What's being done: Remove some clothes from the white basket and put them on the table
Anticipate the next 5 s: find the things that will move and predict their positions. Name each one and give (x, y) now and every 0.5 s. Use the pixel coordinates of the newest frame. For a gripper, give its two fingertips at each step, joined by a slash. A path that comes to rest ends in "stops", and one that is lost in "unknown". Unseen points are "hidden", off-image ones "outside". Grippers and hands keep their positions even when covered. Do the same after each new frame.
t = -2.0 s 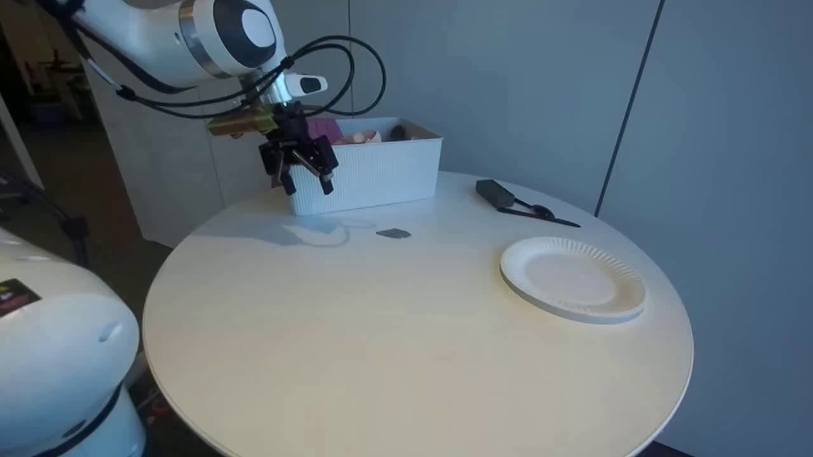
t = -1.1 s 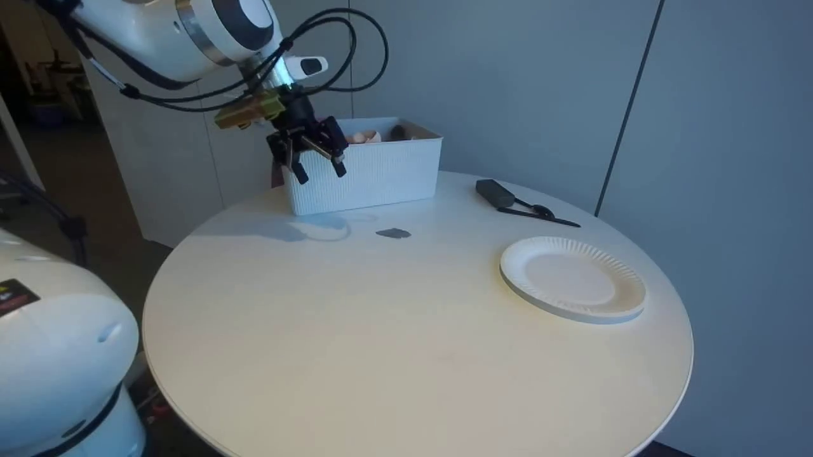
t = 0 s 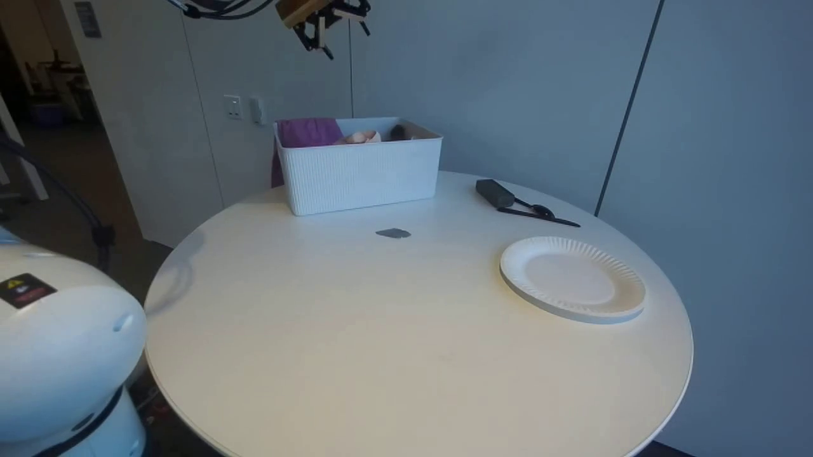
magenta cloth: (307, 145) (307, 145) (307, 145) (307, 145) (307, 145) (309, 144) (319, 139) (338, 129) (344, 137) stops
gripper: (366, 33)/(333, 56) (340, 67)/(307, 76) (337, 105)/(306, 106) (331, 117)/(301, 115) (338, 126)/(309, 126) (344, 134)/(322, 134) (344, 130)/(339, 130) (351, 95)/(348, 96) (369, 35)/(367, 36) (373, 78)/(358, 82) (375, 113)/(345, 117)

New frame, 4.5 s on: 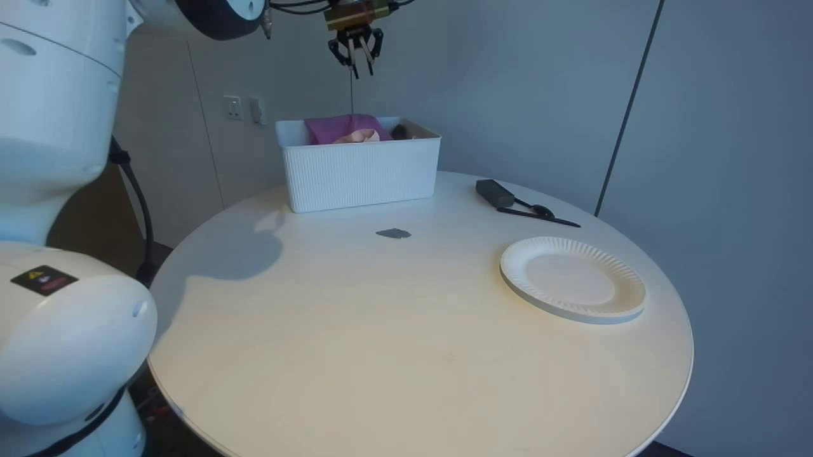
magenta cloth: (344, 137) (344, 137) (344, 137) (344, 137) (344, 137) (342, 138) (341, 138) (342, 137) (347, 132) (375, 102) (403, 72)
gripper: (372, 75)/(359, 78) (376, 112)/(346, 116) (366, 126)/(336, 128) (367, 131)/(338, 135) (364, 124)/(336, 127) (363, 137)/(340, 139) (357, 141)/(349, 141) (354, 140)/(352, 140) (363, 114)/(361, 115) (390, 43)/(388, 44) outside

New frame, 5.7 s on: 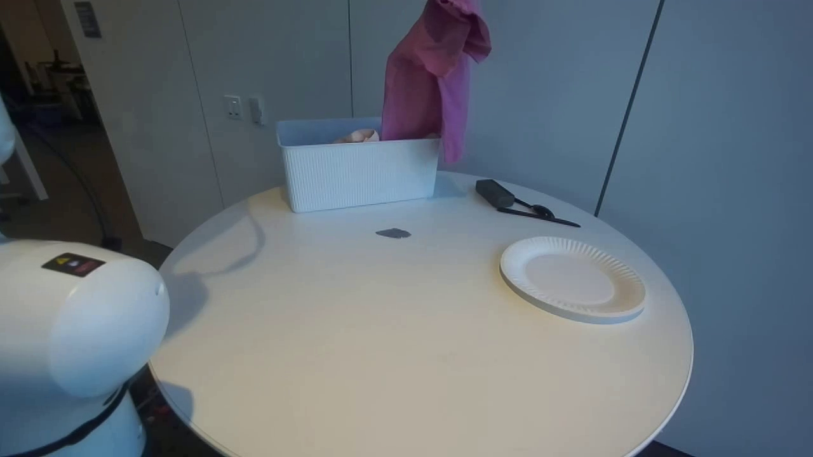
magenta cloth: (432, 80) (399, 108) (306, 215) (335, 256) (325, 269) (315, 281) (314, 281) (317, 275) stops
gripper: outside outside (323, 96)/(322, 99) (365, 155)/(363, 157) (351, 189)/(350, 189) (315, 232)/(314, 232) (313, 252)/(298, 251) (348, 175)/(316, 193) (370, 104)/(336, 132) (374, 72)/(342, 99) (374, 89)/(341, 105)

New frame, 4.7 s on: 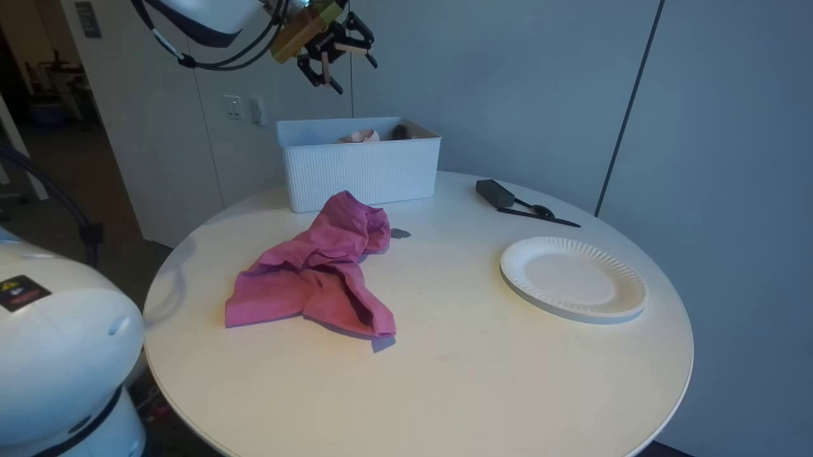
pale peach cloth: (360, 152) (360, 152) (360, 152) (360, 152) (360, 151) (360, 150) (367, 140) (387, 108) (377, 85) (326, 84) (299, 132)
gripper: (375, 65)/(343, 90) (368, 109)/(334, 120) (391, 132)/(356, 143) (384, 142)/(347, 148) (378, 150)/(351, 152) (369, 150)/(363, 150) (375, 111)/(372, 112) (388, 50)/(385, 51) (380, 5)/(377, 9) outside outside

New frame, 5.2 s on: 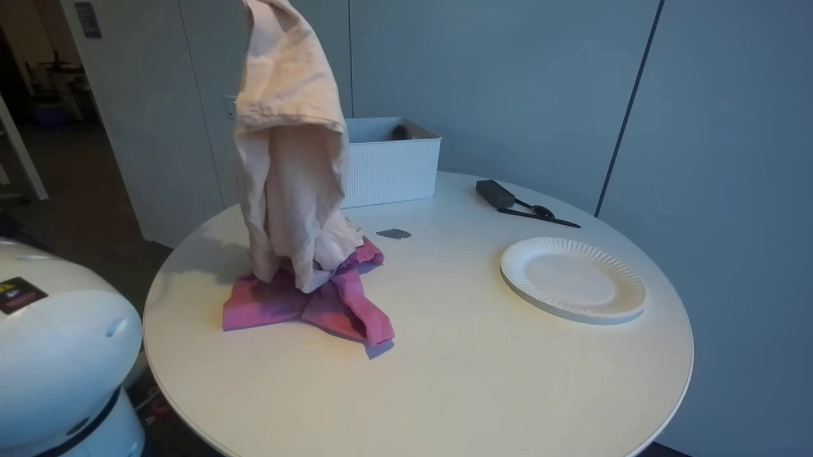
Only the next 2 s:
pale peach cloth: (293, 161) (320, 216) (315, 236) (311, 248) (314, 249)
gripper: outside (359, 124)/(356, 125) (340, 181)/(336, 181) (349, 190)/(333, 188) (376, 122)/(339, 129)

